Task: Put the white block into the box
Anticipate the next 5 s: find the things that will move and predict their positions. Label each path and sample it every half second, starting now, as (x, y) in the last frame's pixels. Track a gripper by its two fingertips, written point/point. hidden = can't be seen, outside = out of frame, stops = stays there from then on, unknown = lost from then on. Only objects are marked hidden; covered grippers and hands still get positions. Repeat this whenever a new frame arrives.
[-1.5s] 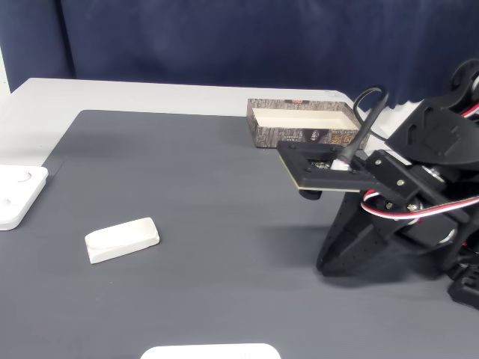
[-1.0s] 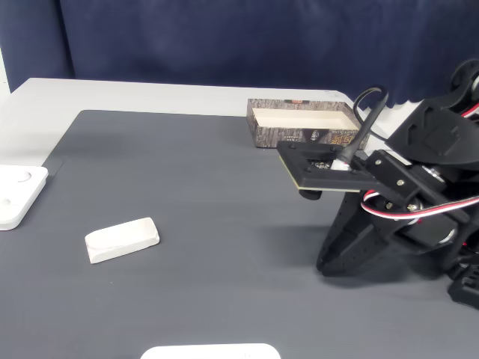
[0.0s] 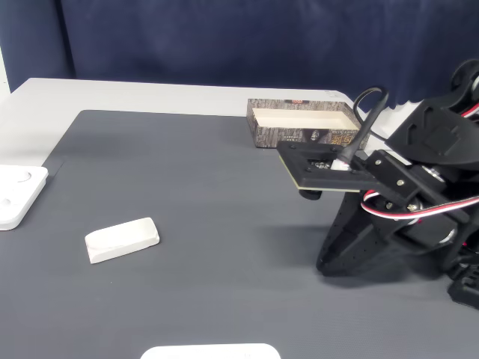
gripper: (321, 265)/(321, 266) (321, 265)/(321, 266) (320, 265)/(320, 265) (310, 217)/(310, 217) (251, 202)/(251, 202) (185, 217)/(185, 218) (135, 225)/(135, 225) (119, 220)/(118, 220) (111, 219)/(110, 219) (112, 219)/(112, 219) (121, 217)/(121, 218)

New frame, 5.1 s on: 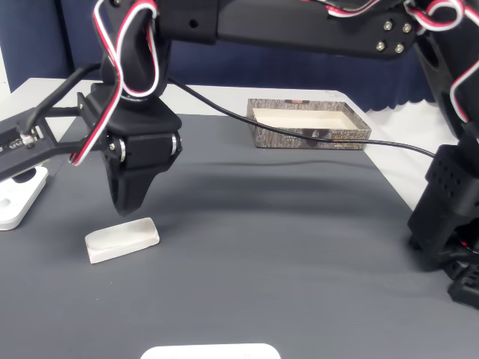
gripper: (122, 218)/(121, 218) (120, 210)/(120, 210) (117, 212)/(115, 213) (112, 209)/(71, 223) (111, 204)/(59, 220) (112, 210)/(57, 228) (112, 215)/(64, 232) (109, 216)/(68, 231) (111, 223)/(71, 239) (113, 232)/(73, 250) (114, 236)/(74, 255)

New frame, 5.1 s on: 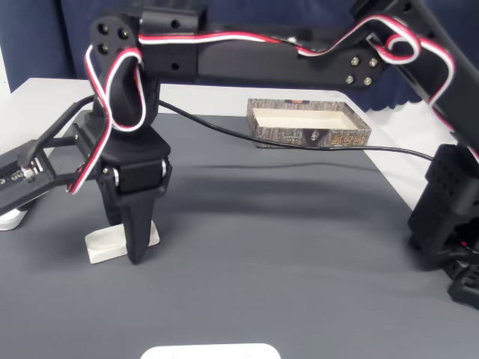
white block: (122, 240) (122, 240) (121, 239) (126, 237) (145, 217) (172, 171) (227, 124) (268, 99) (285, 96) (297, 104) (300, 115)
gripper: (115, 238)/(76, 256) (111, 237)/(75, 254) (111, 239)/(84, 251) (112, 239)/(93, 248) (140, 223)/(122, 232) (159, 167)/(143, 173) (218, 120)/(204, 123) (268, 87)/(253, 83) (277, 92)/(264, 87) (293, 97)/(282, 92) (296, 110)/(286, 105)

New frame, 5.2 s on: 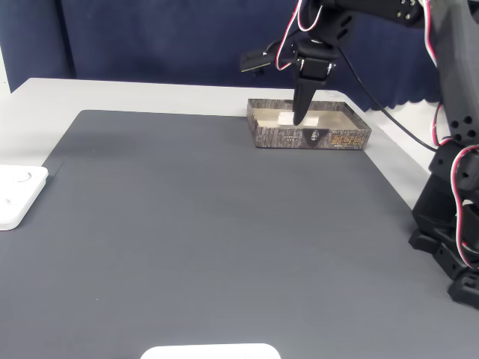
gripper: (293, 111)/(283, 106) (292, 110)/(283, 104) (291, 116)/(274, 106) (290, 108)/(267, 93) (289, 76)/(263, 59) (291, 78)/(281, 73) (257, 107)/(257, 107) (245, 167)/(244, 167) (270, 215)/(270, 215) (289, 229)/(290, 229) (301, 239)/(302, 240)

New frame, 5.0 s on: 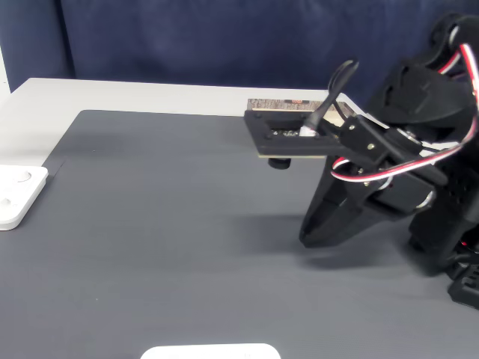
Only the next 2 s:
gripper: (301, 239)/(302, 240) (297, 239)/(297, 240) (295, 240)/(295, 240) (312, 250)/(312, 251) (314, 251)/(314, 252)

